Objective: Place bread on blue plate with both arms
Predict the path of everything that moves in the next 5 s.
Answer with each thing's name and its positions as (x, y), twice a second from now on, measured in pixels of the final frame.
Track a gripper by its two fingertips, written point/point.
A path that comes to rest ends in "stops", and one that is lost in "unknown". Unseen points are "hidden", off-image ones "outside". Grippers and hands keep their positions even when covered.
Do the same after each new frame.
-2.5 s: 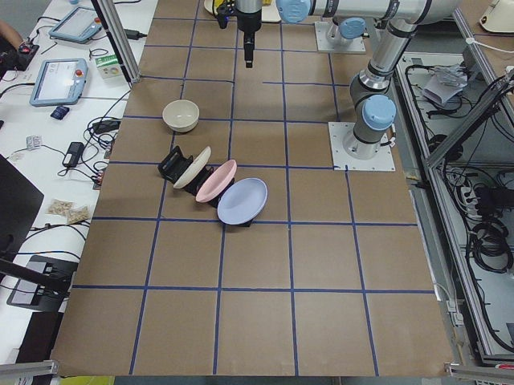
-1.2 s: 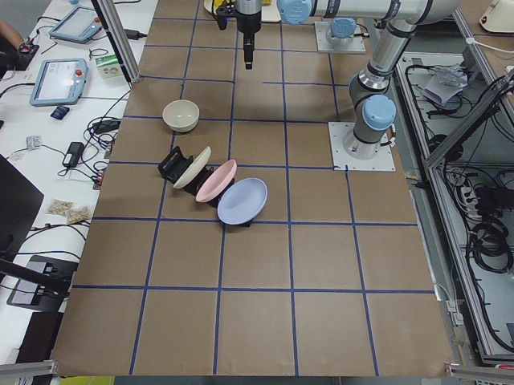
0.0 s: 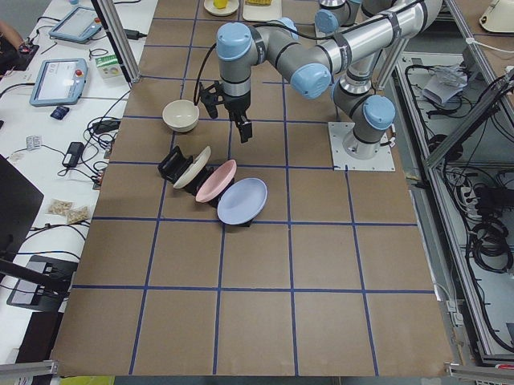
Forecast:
blue plate: (243, 201) (243, 201) (243, 201) (243, 201) (243, 201) (243, 201) (243, 200) (244, 195) (245, 190) (246, 173) (247, 146)
robot's left gripper: (244, 142)/(234, 122) (246, 181)/(234, 160) (246, 216)/(235, 193) (244, 226)/(233, 203) (244, 227)/(234, 205) (247, 226)/(237, 204) (246, 223)/(240, 208) (243, 216)/(243, 216) (245, 213)/(245, 213) (257, 195)/(257, 195) (262, 172)/(262, 172)
robot's right gripper: outside outside (257, 1)/outside (257, 3)/outside (257, 3)/outside (255, 1)/(255, 0) (255, 0)/outside outside outside outside outside

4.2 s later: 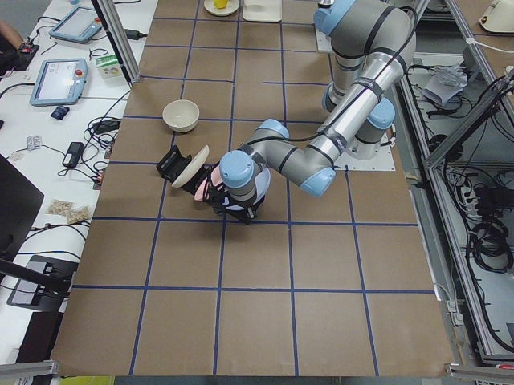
blue plate: (245, 188) (246, 161) (247, 134) (224, 98) (207, 78) (202, 69) (214, 71) (222, 72) (227, 74) stops
robot's left gripper: (249, 206)/(249, 206) (261, 186)/(261, 186) (255, 157)/(255, 157) (230, 111)/(230, 111) (212, 85)/(212, 85) (212, 83)/(212, 83) (225, 83)/(225, 83) (231, 82)/(231, 82) (236, 85)/(236, 85) (236, 90)/(230, 79) (226, 94)/(219, 79)
robot's right gripper: outside outside outside outside outside outside outside outside outside (232, 9)/(232, 8) (229, 37)/(229, 36)

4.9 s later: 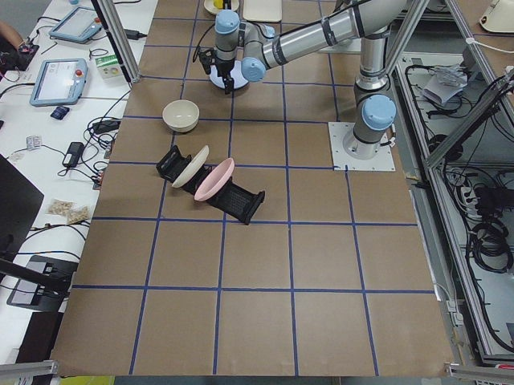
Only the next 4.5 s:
robot's left gripper: (227, 94)/(220, 79) (221, 84)/(219, 67) (236, 74)/(235, 57) (247, 79)/(246, 62) (251, 79)/(251, 63) stops
robot's right gripper: (229, 31)/(229, 30) (229, 60)/(229, 59) (229, 71)/(229, 70) (225, 70)/(227, 62) (223, 48)/(224, 37) (241, 7)/outside (247, 1)/outside stops

